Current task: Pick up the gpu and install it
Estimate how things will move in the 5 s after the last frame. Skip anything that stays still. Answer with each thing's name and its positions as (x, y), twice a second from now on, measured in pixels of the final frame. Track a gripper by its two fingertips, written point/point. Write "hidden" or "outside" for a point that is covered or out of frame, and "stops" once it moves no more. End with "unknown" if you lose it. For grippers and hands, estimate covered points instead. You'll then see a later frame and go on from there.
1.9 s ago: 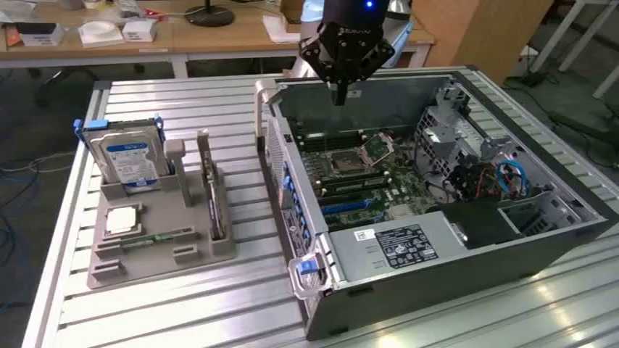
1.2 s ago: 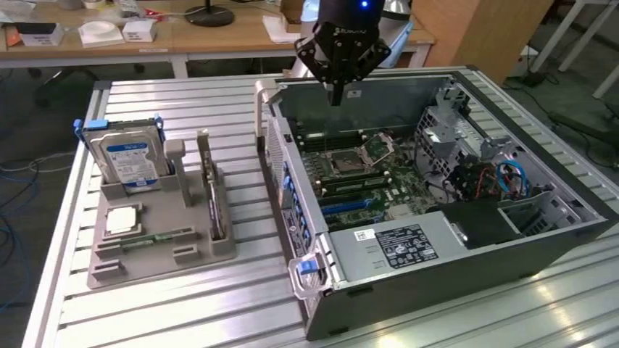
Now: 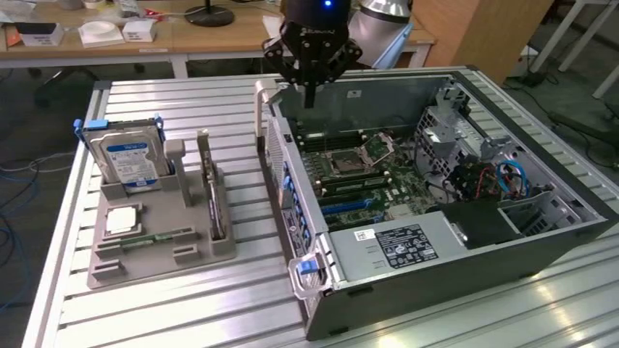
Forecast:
gripper: (305, 107)/(304, 107) (290, 108)/(289, 108) (274, 110)/(274, 110) (258, 111)/(258, 111) (242, 113)/(241, 113) (225, 114)/(225, 114) (208, 116)/(208, 116) (195, 117)/(194, 117) (194, 117)/(194, 117) (198, 117)/(190, 118) (204, 116)/(183, 118)

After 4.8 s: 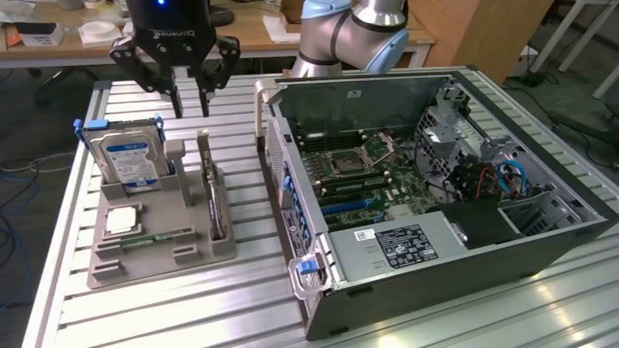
gripper: (204, 117)/(184, 118) (210, 115)/(176, 118) (212, 116)/(174, 121) (212, 121)/(174, 126) (213, 125)/(175, 130) (213, 131)/(176, 136) (214, 136)/(177, 141) (215, 139)/(178, 145) (215, 145)/(180, 150) (216, 150)/(181, 155) (217, 156)/(182, 161)

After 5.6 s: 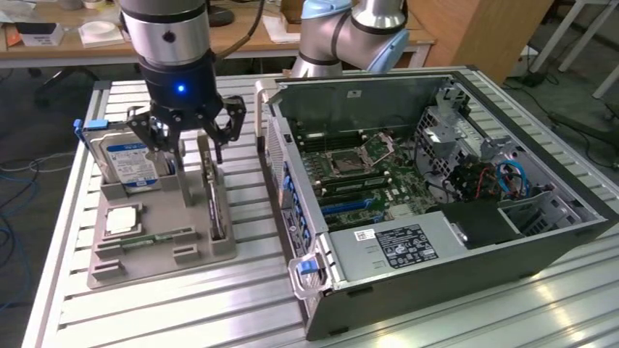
gripper: (218, 162)/(184, 168) (219, 168)/(185, 173) (220, 173)/(186, 179) (221, 178)/(188, 184) (222, 184)/(189, 189) (223, 188)/(190, 194) (223, 193)/(191, 198) (224, 196)/(192, 202) (224, 200)/(193, 205) (225, 203)/(193, 208) (225, 205)/(194, 211)

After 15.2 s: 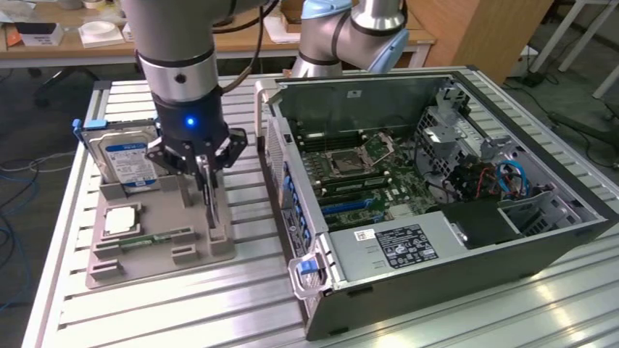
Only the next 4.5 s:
graphics card: (207, 182) (206, 176) (206, 171) (205, 164) (203, 158) (202, 151) (201, 143) (199, 135) (197, 126) (196, 120)
gripper: (214, 186)/(203, 188) (213, 180)/(202, 182) (212, 176)/(201, 177) (211, 168)/(199, 170) (210, 163)/(198, 165) (209, 156)/(197, 157) (207, 147)/(195, 149) (206, 138)/(193, 139) (204, 127)/(191, 129) (203, 119)/(189, 120)

